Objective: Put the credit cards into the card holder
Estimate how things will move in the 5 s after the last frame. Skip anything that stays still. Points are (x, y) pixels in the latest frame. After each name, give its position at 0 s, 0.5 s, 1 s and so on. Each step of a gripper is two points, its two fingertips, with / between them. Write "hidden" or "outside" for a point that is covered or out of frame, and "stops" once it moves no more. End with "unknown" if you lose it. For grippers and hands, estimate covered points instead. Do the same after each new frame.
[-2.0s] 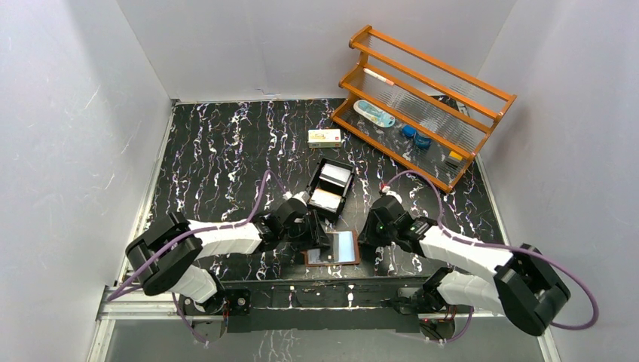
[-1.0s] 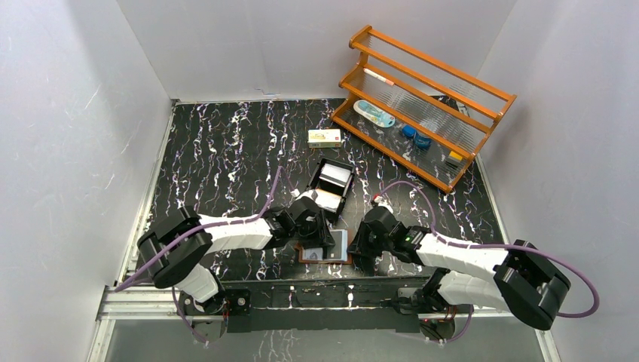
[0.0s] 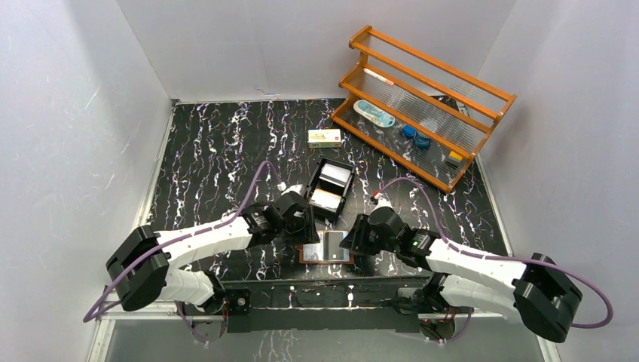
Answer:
robot's left gripper: (305, 240)/(318, 239) (299, 243)/(312, 241) (303, 245)/(312, 244) (302, 245)/(312, 244) (302, 246)/(312, 244) (303, 246)/(313, 245) (301, 246)/(312, 244) (291, 218)/(306, 215) (314, 182)/(328, 186) (312, 177)/(330, 174) (289, 178)/(302, 172)
robot's right gripper: (341, 243)/(349, 245) (338, 244)/(347, 246) (335, 243)/(343, 245) (338, 244)/(347, 246) (334, 244)/(343, 246) (328, 240)/(336, 242) (318, 238)/(326, 240) (310, 232)/(318, 234) (339, 217)/(350, 218) (354, 214)/(366, 216) (336, 193)/(349, 182)

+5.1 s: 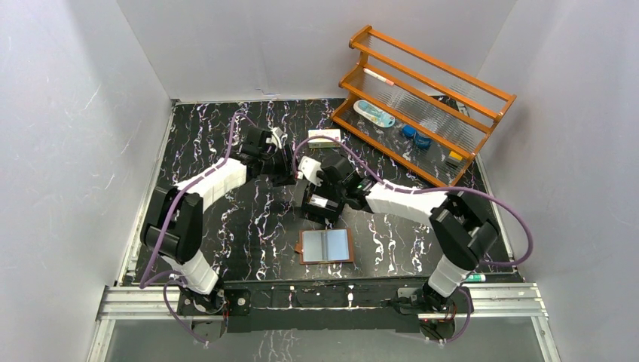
grey card with black stripe: (324, 200) (324, 199) (328, 197) (331, 194) (334, 192) (333, 209) (330, 179) (329, 186) stops
silver patterned credit card: hidden hidden hidden hidden hidden hidden hidden hidden hidden (341, 203) (331, 236)
robot's left gripper: (296, 182)/(307, 177) (299, 188)/(308, 183) (298, 190)/(308, 186) (294, 186)/(304, 181) (288, 213)/(297, 211) (294, 220)/(303, 217) (294, 222)/(302, 218) (293, 222)/(302, 218) (292, 223)/(301, 220) (293, 241)/(304, 238) (297, 246)/(303, 244)
robot's right gripper: (330, 188)/(336, 174) (331, 180)/(334, 172) (334, 167)/(334, 167) (339, 165)/(339, 165) (339, 195)/(339, 195) (338, 202)/(338, 202) (334, 174)/(334, 174) (333, 179)/(333, 179) (343, 172)/(343, 172) (342, 215)/(342, 215) (333, 233)/(333, 233)

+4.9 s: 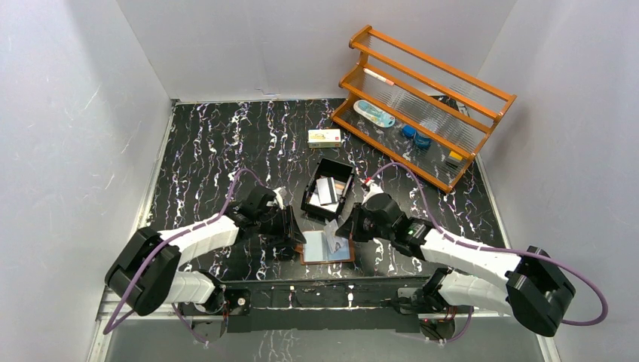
silver patterned credit card: (332, 236) (329, 238) (333, 241) (333, 243) (330, 244) (327, 245) (326, 245) (325, 245) (321, 247) stops
robot's right gripper: (337, 232)/(337, 232) (334, 233)/(334, 233) (337, 237)/(337, 237) (337, 239)/(337, 239) (333, 240)/(333, 240) (334, 241)/(334, 241) (331, 241)/(331, 241) (330, 241)/(330, 241) (328, 240)/(336, 241) (319, 244)/(327, 244) (319, 244)/(328, 244)

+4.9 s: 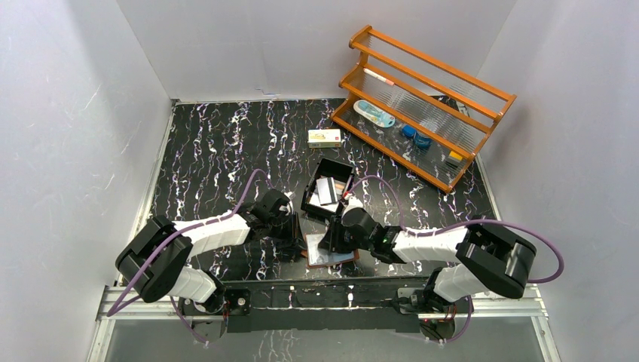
robot's left gripper: (302, 248)/(307, 247) (294, 234)/(302, 233) (308, 192)/(323, 191) (313, 196)/(329, 192) (313, 196)/(334, 191) (313, 195)/(330, 192) (317, 194)/(332, 193) (314, 198)/(323, 197) (314, 190)/(333, 190) (316, 189)/(336, 190) (322, 190)/(331, 191)
robot's right gripper: (318, 245)/(325, 245) (323, 236)/(333, 237) (343, 229)/(354, 229) (348, 220)/(359, 222) stops

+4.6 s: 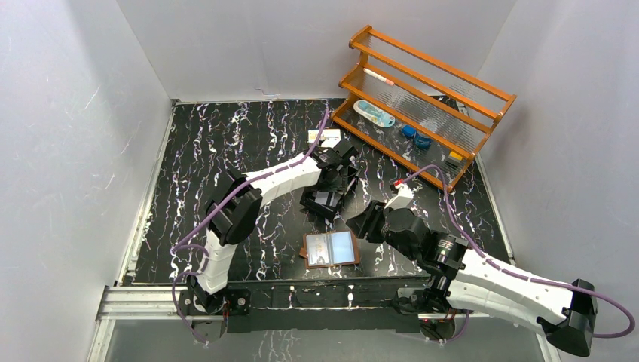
robot's left gripper: (316, 189)/(336, 190) (322, 190)/(331, 191) (318, 186)/(336, 187) (316, 196)/(335, 198) (318, 197)/(328, 198) (322, 196)/(335, 196) (319, 187)/(330, 186) (320, 194)/(333, 193) (323, 200)/(335, 199) (331, 199)/(340, 196) (339, 193)/(344, 192)
robot's right gripper: (348, 221)/(358, 222) (347, 221)/(358, 222) (347, 222)/(358, 223) (346, 222)/(358, 223) (346, 222)/(357, 223) (346, 222)/(357, 223) (344, 223)/(355, 224) (348, 213)/(361, 214) (353, 198)/(363, 201) (348, 204)/(355, 206) (350, 202)/(356, 204)

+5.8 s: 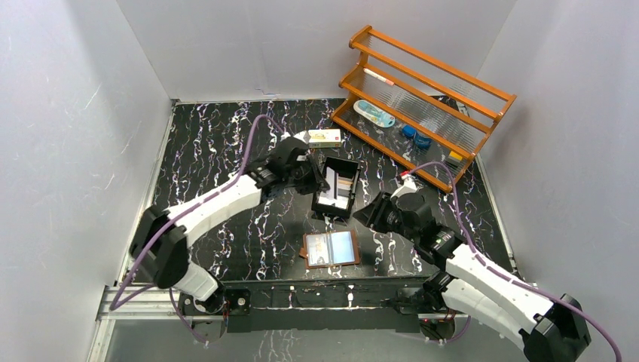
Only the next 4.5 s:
brown leather card holder: (332, 249) (331, 249) (326, 249) (321, 248) stops
grey card with black stripe: (330, 183) (322, 240) (319, 245) (316, 239) (314, 244) (317, 245) (320, 247) (320, 247) (325, 246) (327, 247)
robot's left gripper: (329, 187)/(330, 187) (321, 244)/(322, 244) (319, 250)/(320, 250) (315, 244)/(316, 243) (312, 247)/(313, 247) (315, 249)/(316, 248) (315, 251)/(318, 251) (312, 249)/(323, 248) (321, 251)/(331, 251) (306, 244)/(322, 243)
robot's right gripper: (354, 213)/(361, 215) (354, 245)/(360, 246) (347, 251)/(349, 252) (348, 251)/(349, 252) (348, 252)/(350, 252) (348, 251)/(350, 252) (347, 249)/(349, 250) (347, 249)/(349, 250) (344, 248)/(346, 249) (346, 248)/(351, 249)

